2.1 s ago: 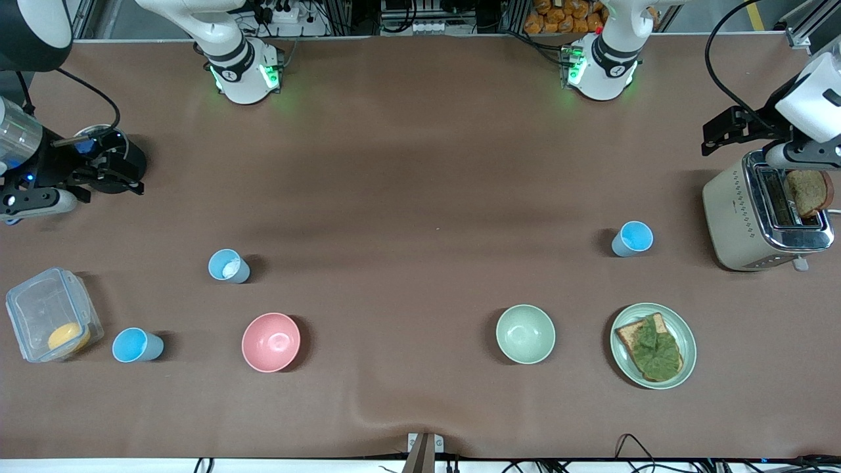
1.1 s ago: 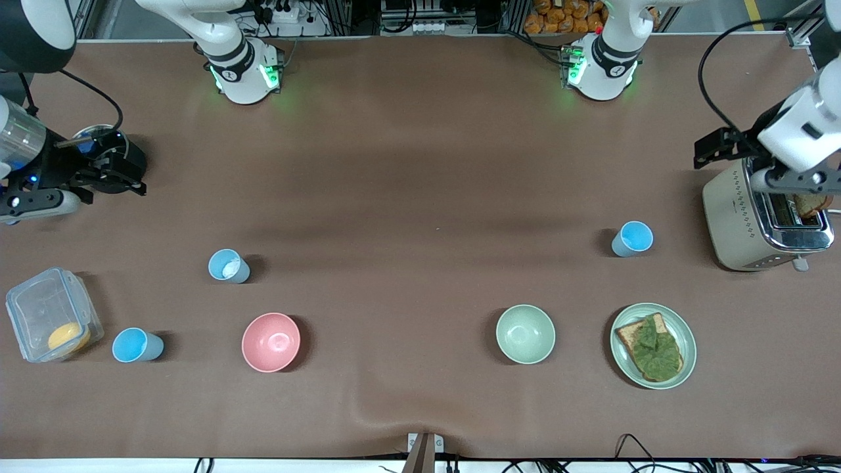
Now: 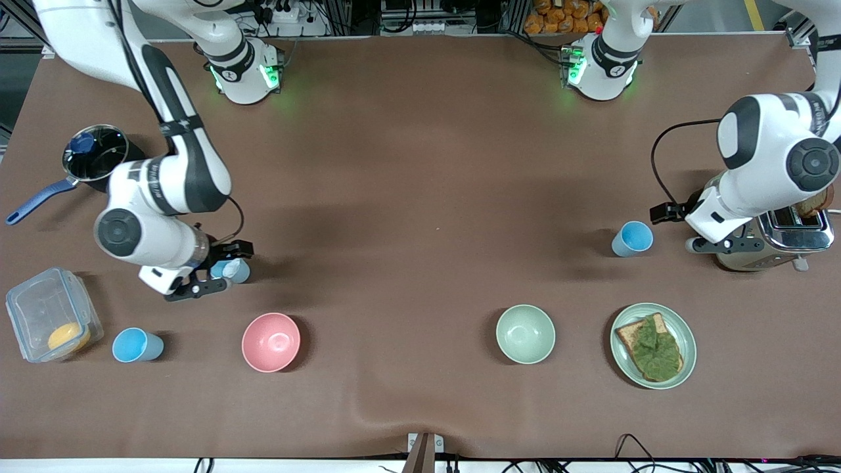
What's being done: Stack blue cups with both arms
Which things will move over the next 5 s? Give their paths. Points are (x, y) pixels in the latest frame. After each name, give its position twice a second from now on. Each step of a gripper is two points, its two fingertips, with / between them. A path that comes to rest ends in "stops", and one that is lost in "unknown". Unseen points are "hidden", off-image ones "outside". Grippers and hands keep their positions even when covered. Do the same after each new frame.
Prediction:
pale blue cup with white inside: (231, 269) (233, 269) hidden hidden hidden hidden hidden hidden hidden (411, 218) (411, 218)
blue cup: (632, 239) (632, 239) (632, 239) (632, 239) (633, 243) (637, 246) (641, 248) (618, 247) (563, 240) (497, 227) (430, 210)
robot's left gripper: (655, 221)/(695, 221) (639, 229)/(676, 228) (630, 240)/(665, 240) (637, 246)/(650, 246) (643, 247)/(644, 247) (643, 247)/(645, 247) (643, 248)/(645, 248) (653, 255)/(655, 255) (587, 249)/(589, 249) (506, 229)/(508, 229) (435, 206)/(436, 205)
robot's right gripper: (210, 262)/(247, 254) (226, 262)/(261, 257) (239, 261)/(250, 259) (246, 255)/(247, 255) (320, 226)/(321, 226) (396, 214)/(397, 214) (421, 213)/(422, 214) (410, 215)/(430, 218) (361, 227)/(400, 229) (235, 255)/(278, 247) (149, 253)/(192, 240)

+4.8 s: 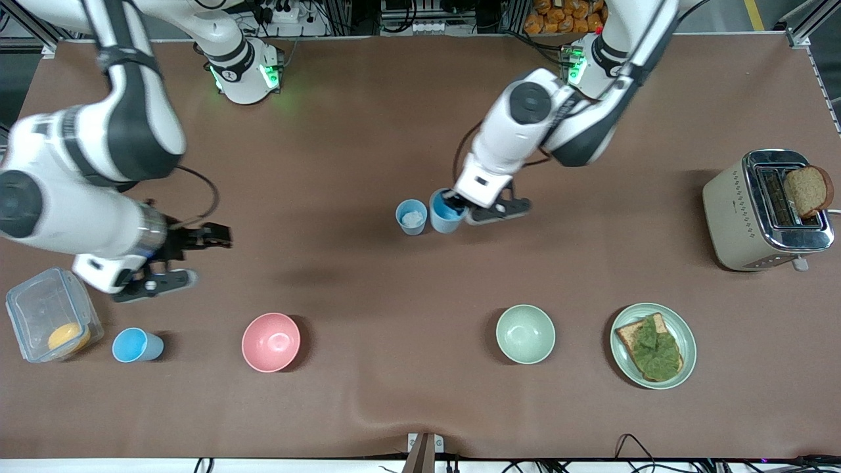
blue cup: (445, 212) (413, 209) (408, 205) (410, 207) stops
robot's left gripper: (459, 213)/(460, 213) (426, 208)/(428, 208) (419, 202)/(421, 201) (421, 204)/(423, 204) (415, 212)/(429, 208) (423, 233)/(459, 221) (510, 263)/(550, 247) (598, 244)/(644, 232) (674, 204)/(724, 193) (706, 175)/(759, 167) (707, 153)/(764, 150)
robot's right gripper: (186, 254)/(229, 243) (128, 234)/(172, 220) (123, 198)/(169, 186) (85, 189)/(137, 176) (87, 197)/(139, 185) (88, 198)/(139, 188) (96, 198)/(148, 186) stops

